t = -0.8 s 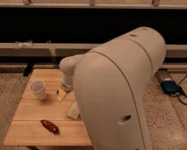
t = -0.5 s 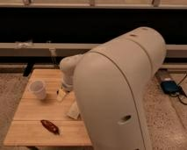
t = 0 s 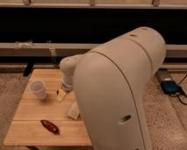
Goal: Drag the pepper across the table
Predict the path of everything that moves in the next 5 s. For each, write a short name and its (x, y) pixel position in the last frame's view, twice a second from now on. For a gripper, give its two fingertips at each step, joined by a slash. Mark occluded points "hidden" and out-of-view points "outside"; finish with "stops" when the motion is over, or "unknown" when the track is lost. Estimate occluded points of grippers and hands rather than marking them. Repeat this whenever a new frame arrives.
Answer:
robot's right gripper: (59, 102)/(72, 88) (59, 102)/(72, 88) (59, 102)/(72, 88) (59, 102)/(72, 88) (57, 108)/(69, 92) (52, 126)/(65, 106) (54, 133)/(67, 112) (54, 136)/(67, 115) (53, 139)/(64, 117) (53, 139)/(64, 118) (57, 134)/(63, 123)

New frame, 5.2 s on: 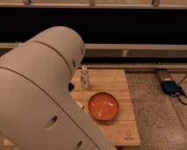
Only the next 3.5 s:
robot's right gripper: (58, 131)/(62, 125) (60, 127)/(61, 126) (64, 126)/(65, 125) (72, 125)/(73, 124) (77, 127)/(81, 121) (77, 129)/(91, 116) (77, 129)/(92, 114) (72, 127)/(87, 110)

